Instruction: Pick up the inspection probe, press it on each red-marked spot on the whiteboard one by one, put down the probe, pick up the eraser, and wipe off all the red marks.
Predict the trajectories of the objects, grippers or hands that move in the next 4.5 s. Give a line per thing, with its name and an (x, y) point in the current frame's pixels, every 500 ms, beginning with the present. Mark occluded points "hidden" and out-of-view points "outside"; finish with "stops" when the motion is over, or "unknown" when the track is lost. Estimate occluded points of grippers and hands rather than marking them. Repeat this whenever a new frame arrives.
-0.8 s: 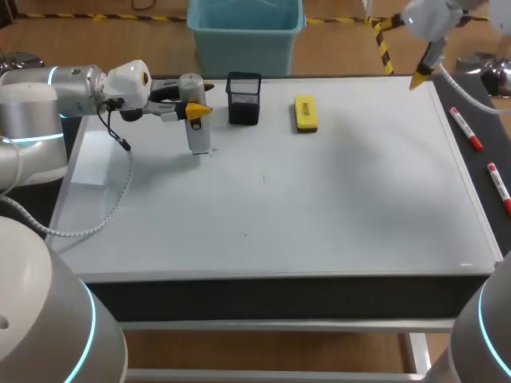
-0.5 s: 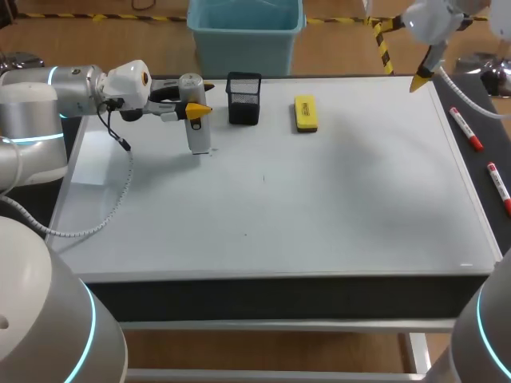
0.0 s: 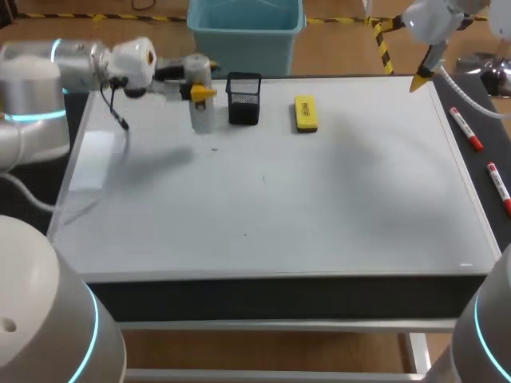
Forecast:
gray cylindrical inspection probe: (200, 94) (214, 42) (234, 36) (243, 46) (244, 55) (244, 66) (245, 73) (246, 80) stops
robot's left gripper: (212, 75) (228, 23) (249, 16) (256, 27) (256, 36) (255, 47) (258, 56) (259, 62) (258, 64) (253, 59)

